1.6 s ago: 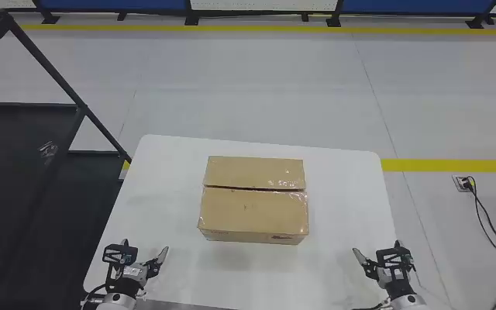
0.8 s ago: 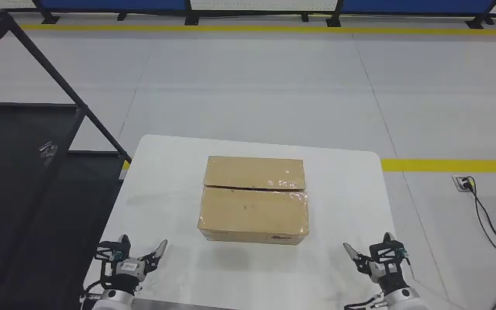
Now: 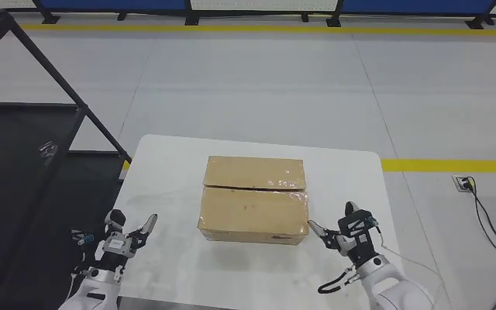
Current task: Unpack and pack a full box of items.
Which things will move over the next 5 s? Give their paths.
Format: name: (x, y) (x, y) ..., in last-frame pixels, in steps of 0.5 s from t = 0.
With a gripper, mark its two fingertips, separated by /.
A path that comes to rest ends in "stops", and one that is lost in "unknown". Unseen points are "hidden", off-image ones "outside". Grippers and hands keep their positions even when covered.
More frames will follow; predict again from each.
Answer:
robot's left gripper: (113, 211)/(157, 216) (120, 199)/(154, 205) (120, 201)/(151, 206) (127, 201)/(157, 208) (133, 204)/(172, 209) (155, 205)/(195, 216) (152, 203)/(192, 217) (164, 223)/(196, 255) (168, 226)/(200, 259) stops
robot's right gripper: (306, 224)/(349, 203) (310, 200)/(329, 187) (297, 201)/(306, 193) (312, 200)/(305, 194) (314, 229)/(297, 209) (298, 280)/(288, 244) (302, 264)/(296, 239) (293, 265)/(286, 240) (296, 254)/(285, 226) (298, 197)/(283, 206) (287, 164)/(280, 180)

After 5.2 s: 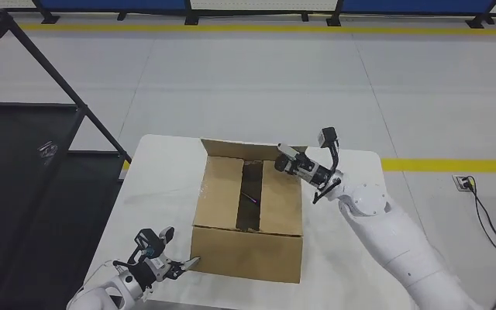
robot's left gripper: (168, 226)/(200, 259) (168, 226)/(200, 259) (168, 226)/(200, 259) (168, 226)/(200, 259) (168, 226)/(200, 259) (154, 222)/(188, 252) (145, 207)/(182, 220) (160, 208)/(197, 225) (145, 210)/(184, 225) (156, 219)/(194, 246) (159, 209)/(201, 232)
robot's right gripper: (281, 144)/(278, 159) (276, 120)/(280, 140) (283, 110)/(287, 133) (277, 118)/(289, 144) (268, 129)/(281, 154) (266, 121)/(277, 145) (258, 117)/(266, 140) (234, 164)/(251, 179) (220, 177)/(241, 192) (215, 161)/(227, 181) (192, 161)/(203, 175)

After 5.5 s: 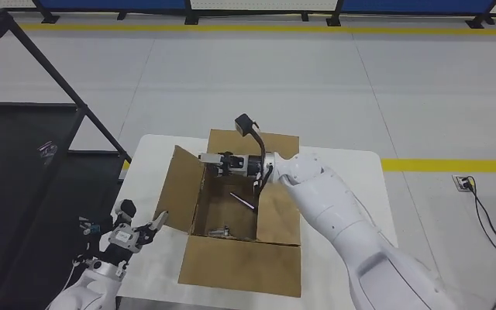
robot's left gripper: (124, 202)/(168, 213) (116, 215)/(158, 221) (107, 209)/(151, 217) (120, 204)/(164, 231) (190, 204)/(231, 239) (206, 209)/(240, 237) (250, 207)/(278, 217) (269, 201)/(296, 214) (287, 197)/(317, 218) (314, 202)/(351, 230) (318, 209)/(355, 233)
robot's right gripper: (201, 156)/(209, 165) (243, 140)/(239, 147) (257, 142)/(250, 149) (275, 173)/(266, 162) (299, 190)/(288, 173) (314, 199)/(300, 173) (373, 232)/(355, 194) (383, 237)/(362, 198) (403, 235)/(378, 193) (424, 253)/(397, 204) (408, 241)/(382, 200)

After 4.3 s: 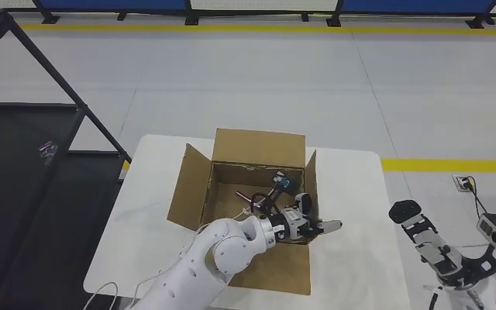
robot's left gripper: (307, 198)/(342, 225) (318, 209)/(355, 235) (317, 205)/(354, 227) (289, 177)/(319, 200) (161, 176)/(174, 197) (114, 202)/(119, 216) (106, 202)/(108, 211) (104, 203)/(106, 212) (110, 206)/(112, 216) (108, 208)/(110, 217) (106, 208)/(107, 217)
robot's right gripper: (424, 251)/(397, 202) (416, 245)/(390, 201) (408, 236)/(381, 196) (422, 202)/(389, 170) (285, 191)/(301, 167) (245, 200)/(270, 179) (241, 215)/(275, 187) (244, 217)/(270, 195) (252, 214)/(266, 202) (256, 215)/(262, 210) (255, 210)/(256, 210)

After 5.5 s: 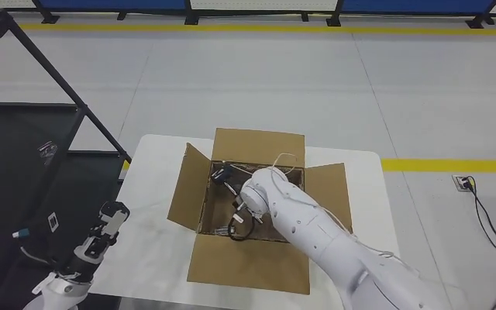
metal rod with black band: (243, 203) (272, 191) (306, 207) (340, 224) (367, 237) stops
robot's left gripper: (119, 204)/(122, 214) (130, 203)/(135, 214) (135, 201)/(140, 211) (137, 201)/(144, 210) (139, 202)/(145, 211) (135, 202)/(141, 210) (113, 199)/(119, 206) (113, 199)/(119, 206) (113, 199)/(119, 206) (91, 194)/(93, 195) (101, 191)/(109, 191)
robot's right gripper: (238, 199)/(239, 198) (273, 195)/(274, 194) (369, 212)/(371, 212) (363, 232)/(364, 232) (357, 233)/(372, 237) (366, 206)/(399, 215) (290, 180)/(341, 156) (243, 191)/(289, 174) (238, 194)/(281, 175) (217, 222)/(255, 203) (221, 230)/(247, 220)

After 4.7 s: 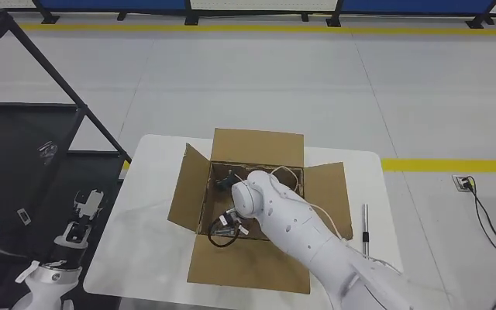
cardboard box: (254, 208) (254, 208) (256, 205) (262, 198) stops
short flanged metal cylinder: (226, 231) (227, 231) (238, 220) (255, 204) (254, 193) (261, 187) (273, 194) (276, 199) (271, 197) (271, 204) (271, 209)
robot's left gripper: (93, 192)/(98, 193) (101, 190)/(110, 189) (99, 190)/(108, 188) (101, 191)/(112, 189) (113, 190)/(128, 190) (115, 192)/(131, 191) (119, 193)/(137, 193) (118, 194)/(136, 195) (110, 198)/(128, 199) (121, 200)/(142, 203) (119, 202)/(140, 205)
robot's right gripper: (216, 227)/(254, 212) (226, 228)/(237, 223) (234, 218)/(235, 218) (260, 198)/(261, 197) (260, 188)/(260, 188) (263, 179)/(263, 179) (292, 198)/(293, 198) (279, 186)/(279, 186) (275, 187)/(276, 187) (262, 193)/(285, 186) (252, 200)/(286, 183)

